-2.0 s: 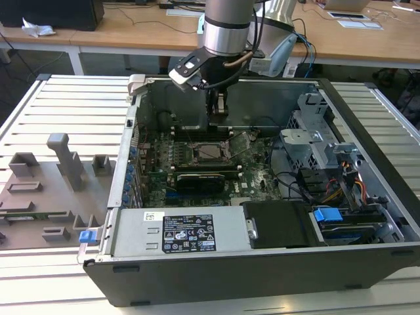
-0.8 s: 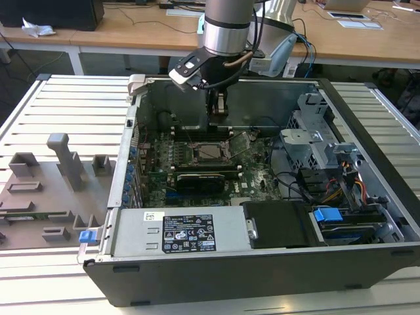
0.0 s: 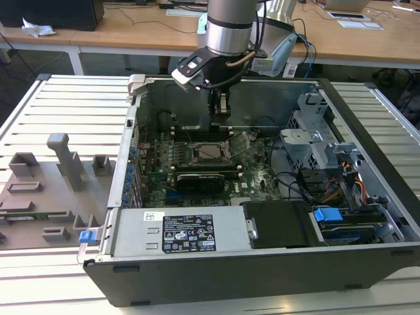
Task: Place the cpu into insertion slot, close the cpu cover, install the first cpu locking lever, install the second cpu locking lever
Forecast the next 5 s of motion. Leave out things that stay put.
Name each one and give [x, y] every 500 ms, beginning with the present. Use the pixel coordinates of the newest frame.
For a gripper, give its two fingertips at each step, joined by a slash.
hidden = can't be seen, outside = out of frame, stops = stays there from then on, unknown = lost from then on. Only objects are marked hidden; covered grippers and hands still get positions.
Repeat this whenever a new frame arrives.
gripper: [213, 133]/[213, 132] [218, 133]/[218, 132] [226, 133]/[226, 132] [237, 132]/[237, 132] [242, 133]/[242, 132] [245, 133]/[245, 132] [253, 132]/[253, 131] [256, 135]/[256, 135] [255, 137]/[255, 137] [253, 138]/[253, 137] [249, 138]/[249, 137]

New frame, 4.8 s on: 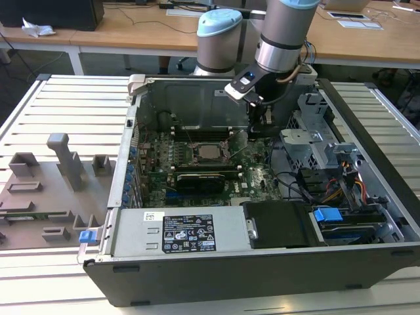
metal CPU socket cover: [237, 144] [235, 143] [234, 142] [232, 141] [231, 141] [230, 140] [229, 140] [229, 140] [227, 139] [226, 139] [224, 139]
gripper: [250, 138]/[250, 137] [248, 138]/[248, 137] [246, 138]/[246, 137] [244, 138]/[244, 137] [243, 138]/[243, 137] [242, 138]/[242, 137] [241, 138]/[241, 137] [240, 138]/[240, 137] [239, 138]/[238, 137] [235, 138]/[235, 137] [232, 138]/[232, 137]

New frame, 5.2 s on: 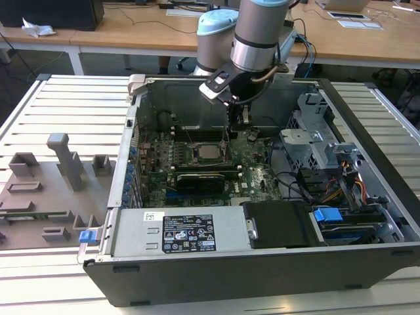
metal CPU socket cover: [223, 139] [213, 147] [209, 152] stops
gripper: [231, 138]/[231, 137] [228, 138]/[228, 138] [225, 138]/[225, 138] [223, 138]/[223, 138] [222, 138]/[221, 138] [220, 138]/[220, 138] [217, 138]/[217, 138] [214, 139]/[214, 139] [211, 140]/[211, 139] [209, 140]/[209, 140] [207, 142]/[207, 142]

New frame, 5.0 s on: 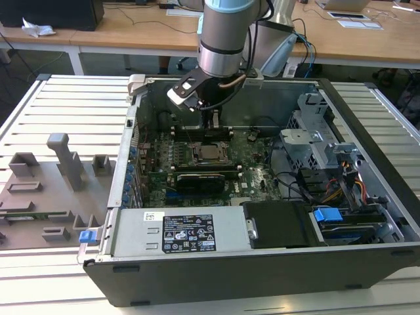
gripper: [207, 142]/[207, 142] [206, 144]/[206, 144] [199, 147]/[199, 146] [197, 148]/[197, 148] [196, 149]/[196, 149] [196, 149]/[196, 149] [201, 149]/[201, 149] [205, 148]/[205, 148] [208, 148]/[208, 148] [211, 151]/[211, 151] [216, 152]/[216, 151]

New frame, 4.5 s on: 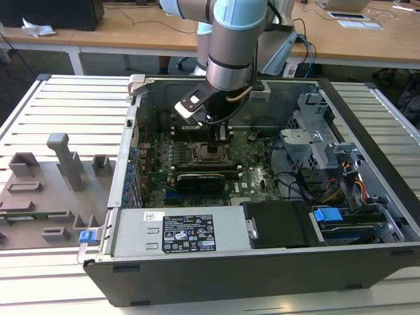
gripper: [211, 151]/[211, 151] [216, 152]/[216, 151] [217, 151]/[217, 151] [218, 151]/[217, 151] [219, 150]/[218, 150] [219, 147]/[219, 147] [220, 142]/[220, 141] [220, 137]/[220, 137] stops

